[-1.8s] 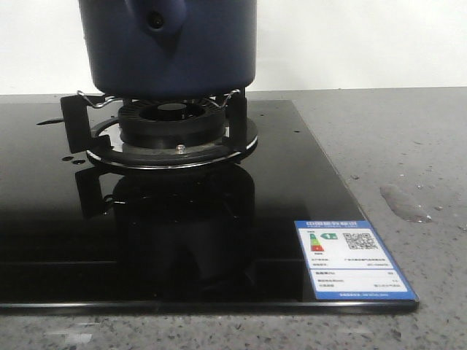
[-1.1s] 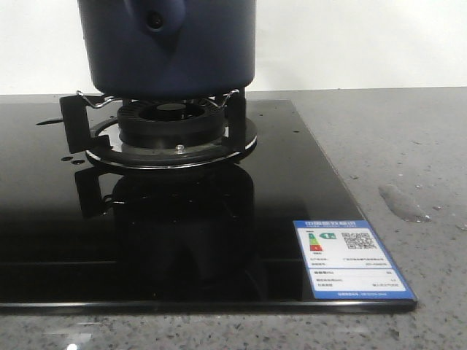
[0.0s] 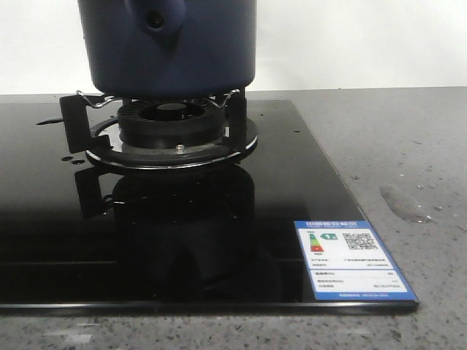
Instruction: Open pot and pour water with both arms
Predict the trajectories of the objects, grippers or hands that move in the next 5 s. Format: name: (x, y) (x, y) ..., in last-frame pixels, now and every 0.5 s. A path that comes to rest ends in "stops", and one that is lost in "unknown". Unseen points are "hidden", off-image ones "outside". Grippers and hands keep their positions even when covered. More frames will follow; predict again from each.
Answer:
light blue bowl: hidden hidden (451, 104) (452, 107) (453, 113) (453, 118) stops

